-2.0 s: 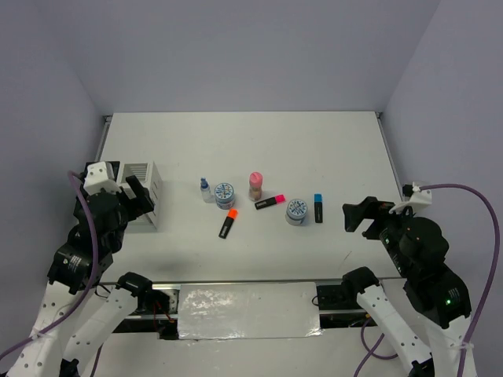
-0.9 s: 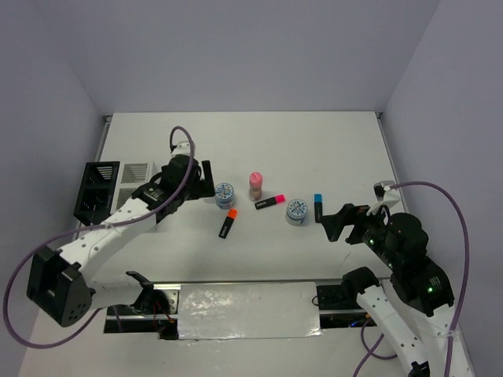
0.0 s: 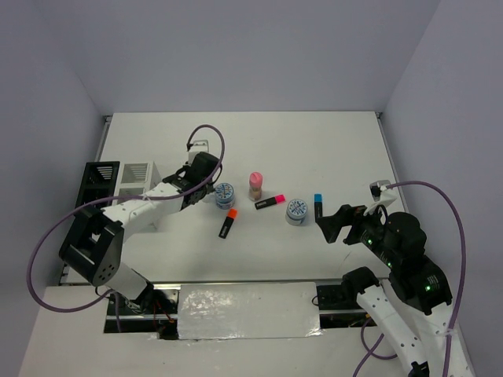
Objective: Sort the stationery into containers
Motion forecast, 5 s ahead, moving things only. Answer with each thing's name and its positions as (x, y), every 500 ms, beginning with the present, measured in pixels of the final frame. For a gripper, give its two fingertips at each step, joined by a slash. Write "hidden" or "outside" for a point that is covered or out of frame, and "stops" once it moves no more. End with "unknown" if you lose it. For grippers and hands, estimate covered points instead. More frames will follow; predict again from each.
small clear spray bottle with blue cap: (206, 191) (178, 166) (117, 155) (105, 165) (107, 170) hidden (109, 170) (109, 170) (109, 170) (109, 170) hidden
tube with pink cap: (255, 186) (255, 186) (255, 186) (255, 186) (255, 186) (255, 186) (255, 186) (255, 186) (256, 185) (248, 153) (125, 141)
robot's left gripper: (199, 183)/(206, 183) (184, 168)/(191, 167) (86, 136)/(92, 132) (93, 158)/(98, 154) (84, 168)/(104, 150) (172, 142)/(200, 135) (252, 169)/(277, 179) (249, 173)/(271, 180) (250, 178)/(263, 182) (236, 141)/(250, 143) (109, 137)/(123, 129)
robot's right gripper: (318, 218)/(343, 214) (318, 218)/(342, 214) (311, 218)/(333, 211) (308, 219)/(329, 212) (308, 219)/(329, 212) (310, 217)/(331, 210) (312, 217)/(335, 211) (312, 218)/(335, 211) (312, 218)/(334, 211) (312, 217)/(335, 210) (309, 215)/(331, 208)

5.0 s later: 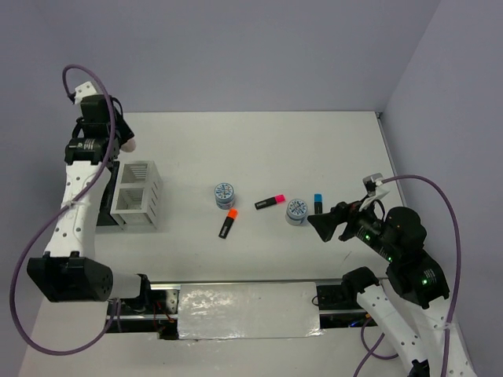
tube with pink cap: (125, 141) (130, 157) (132, 167) (135, 172) hidden (137, 174) (137, 174) (137, 174) hidden (137, 174) (137, 174)
round blue jar with patterned lid: (225, 196) (225, 196) (225, 196) (225, 196) (225, 196) (225, 196) (225, 196) (217, 194) (145, 176) (125, 189) (127, 197)
robot's left gripper: (109, 137)/(123, 129) (116, 154)/(129, 146) (117, 163)/(131, 156) (114, 168)/(135, 156) (153, 161)/(181, 153) (212, 186)/(237, 190) (214, 189)/(238, 194) (210, 188)/(229, 190) (122, 171)/(143, 159) (105, 190)/(125, 178) (110, 195)/(131, 184)

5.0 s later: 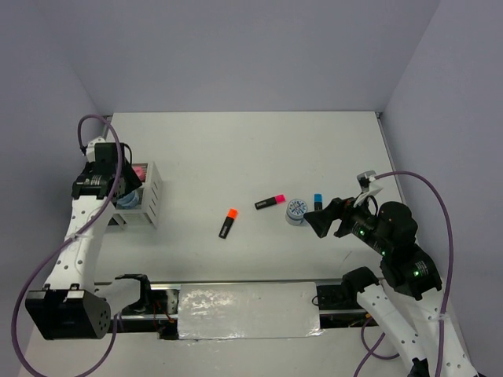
round blue jar with patterned lid: (296, 212) (296, 212) (296, 212) (296, 212) (296, 212) (296, 212) (296, 212) (265, 198) (155, 159) (133, 197) (131, 198)
robot's left gripper: (110, 195)/(130, 183) (111, 195)/(131, 184) (109, 197)/(135, 184) (130, 177)/(156, 166) (260, 199)/(283, 210) (293, 192)/(314, 206) (291, 203)/(306, 214) (279, 193)/(297, 203) (120, 167)/(141, 154) (117, 195)/(136, 181) (113, 198)/(131, 184)
robot's right gripper: (305, 213)/(327, 207) (305, 214)/(326, 208) (305, 214)/(327, 208) (306, 213)/(328, 208) (355, 197)/(383, 206) (354, 204)/(385, 212) (347, 207)/(377, 212) (346, 207)/(375, 211) (333, 210)/(361, 210) (330, 213)/(356, 211) (328, 214)/(354, 211)

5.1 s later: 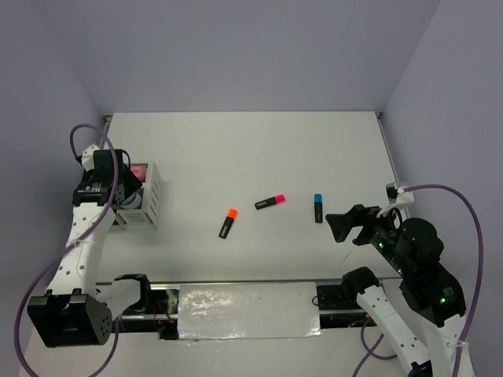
black highlighter with blue cap: (318, 208) (318, 208) (318, 208) (318, 208) (318, 208) (310, 206) (285, 203) (268, 211) (249, 201) (186, 185) hidden
robot's left gripper: (113, 199)/(131, 185) (110, 197)/(134, 179) (180, 191)/(207, 189) (200, 214)/(226, 216) (201, 212)/(227, 214) (198, 210)/(225, 212) (234, 187)/(256, 189) (250, 186)/(269, 188) (263, 191)/(264, 191) (172, 155)/(175, 154) (59, 180)/(61, 178)
robot's right gripper: (328, 214)/(354, 211) (327, 214)/(352, 210) (312, 209)/(337, 211) (311, 208)/(337, 214) (311, 212)/(329, 216) (315, 212)/(322, 213) (279, 208)/(286, 207) (264, 217)/(271, 214) (258, 215)/(265, 212) (273, 205)/(296, 198) (279, 215)/(303, 206)

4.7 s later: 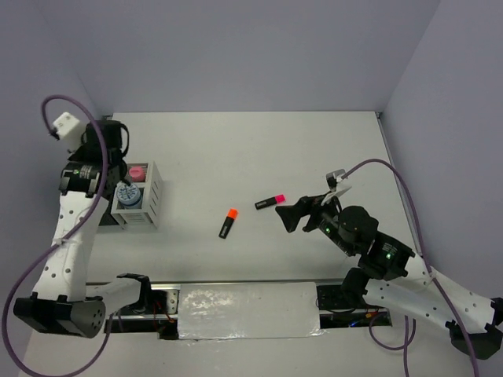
black highlighter with blue cap: (121, 177) hidden hidden hidden hidden hidden hidden hidden (101, 210) stops
black highlighter with pink cap: (270, 202) (270, 202) (270, 202) (270, 202) (270, 202) (270, 202) (270, 202) (272, 205) (260, 218) (240, 220) (232, 219)
robot's left gripper: (101, 161)/(103, 158) (53, 183)/(55, 181) (61, 189)/(63, 187) (61, 195)/(73, 178) (90, 168)/(114, 148) (140, 188)/(168, 185) (149, 186)/(175, 185) (150, 186)/(176, 186) (173, 190)/(195, 189) (214, 205)/(232, 201) (226, 199)/(228, 198)
robot's right gripper: (277, 207)/(300, 199) (280, 216)/(304, 208) (277, 220)/(300, 211) (276, 221)/(299, 211) (269, 210)/(297, 213) (277, 194)/(295, 209) (264, 195)/(279, 209) (271, 207)/(272, 208) (260, 222)/(267, 222) (232, 220)/(238, 215) (228, 219)/(234, 214)

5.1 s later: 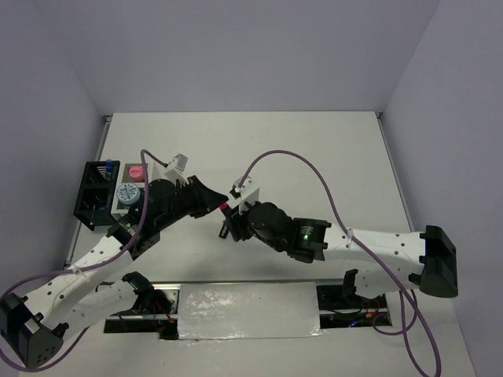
black highlighter with pink cap: (231, 219) hidden hidden hidden hidden hidden hidden (94, 209) hidden hidden (94, 209)
black highlighter with orange cap: (228, 223) (228, 223) (228, 223) (228, 223) (228, 223) (228, 223) (228, 223) (187, 219) (168, 216) stops
robot's left gripper: (224, 198)/(227, 197) (88, 161)/(91, 158) (69, 171)/(72, 167) (71, 179)/(75, 174) (67, 195)/(83, 173) (131, 187)/(158, 177) (125, 189)/(151, 180) (133, 190)/(159, 181) (151, 175)/(175, 166) (95, 202)/(120, 184) (128, 199)/(154, 189)
robot's right gripper: (224, 221)/(238, 210) (256, 212)/(279, 199) (268, 221)/(290, 206) (265, 226)/(287, 211) (258, 222)/(282, 212) (223, 208)/(249, 213) (219, 224)/(236, 227) (220, 225)/(220, 225) (216, 226)/(219, 225) (173, 223)/(186, 217) (221, 221)/(235, 222)

